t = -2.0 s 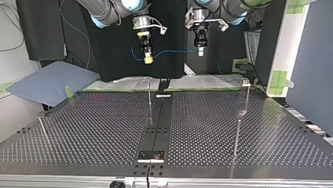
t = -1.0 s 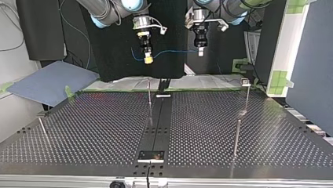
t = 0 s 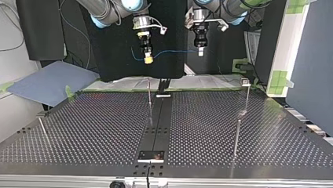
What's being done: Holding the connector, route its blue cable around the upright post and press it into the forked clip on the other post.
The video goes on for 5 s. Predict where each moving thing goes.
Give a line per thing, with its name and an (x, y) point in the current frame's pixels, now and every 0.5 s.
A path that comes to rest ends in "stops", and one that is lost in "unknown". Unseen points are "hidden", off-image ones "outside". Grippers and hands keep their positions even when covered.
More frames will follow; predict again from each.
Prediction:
blue cable: (168, 51) (168, 51) (169, 50) (174, 45) (173, 45) (173, 50) (173, 61) (173, 73) (175, 84) (183, 91) (191, 102)
robot's left gripper: (200, 54) (200, 54) (200, 54) (200, 54) (197, 53) (200, 55) (203, 62) (213, 66) (226, 72) (241, 86) (257, 106)
robot's right gripper: (149, 60) (149, 60) (151, 59) (160, 51) (159, 50) (158, 57) (156, 68) (153, 83) (152, 97) (156, 105) (161, 113)

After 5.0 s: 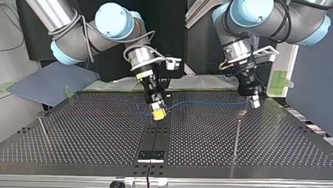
blue cable: (191, 102) (196, 112) (202, 122) (207, 130) (208, 135) (208, 139) (206, 134) (203, 128) (200, 123) (198, 117) (196, 115)
robot's left gripper: (257, 106) (266, 122) (274, 136) (278, 147) (279, 169) (286, 178) (277, 163) (268, 152) (260, 137) (258, 137) (258, 134)
robot's right gripper: (161, 113) (165, 122) (165, 133) (168, 131) (167, 129) (164, 128) (164, 127) (164, 123) (166, 117) (167, 114) (167, 110)

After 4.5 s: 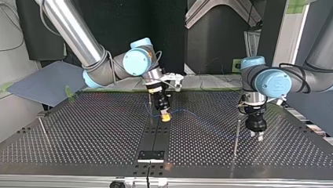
blue cable: (198, 117) (196, 115) (195, 114) (192, 112) (185, 111) (178, 109) (179, 100) (180, 93) (182, 91) (186, 89) (187, 88)
robot's left gripper: (258, 137) (258, 134) (252, 131) (251, 131) (249, 131) stops
robot's right gripper: (167, 114) (167, 110) (164, 106) (156, 100) (141, 96) (125, 92) (126, 78) (127, 62) (128, 57) (131, 56) (131, 56)

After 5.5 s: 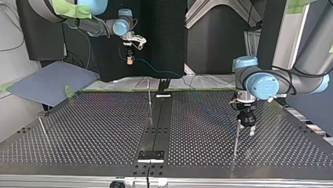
blue cable: (188, 85) (190, 79) (187, 77) stops
robot's left gripper: (248, 130) (247, 129) (245, 125) (262, 114) (269, 113) (291, 123) (279, 117) (255, 107) (253, 97) (257, 96) (256, 95)
robot's right gripper: (131, 60) (127, 67) (123, 74) (123, 74) (124, 74) stops

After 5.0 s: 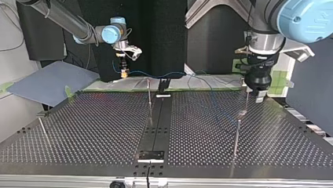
robot's left gripper: (256, 95) (254, 96) (249, 104) (233, 107) (213, 103) (209, 94) (213, 95) (226, 97) (224, 98) (225, 102) (221, 108)

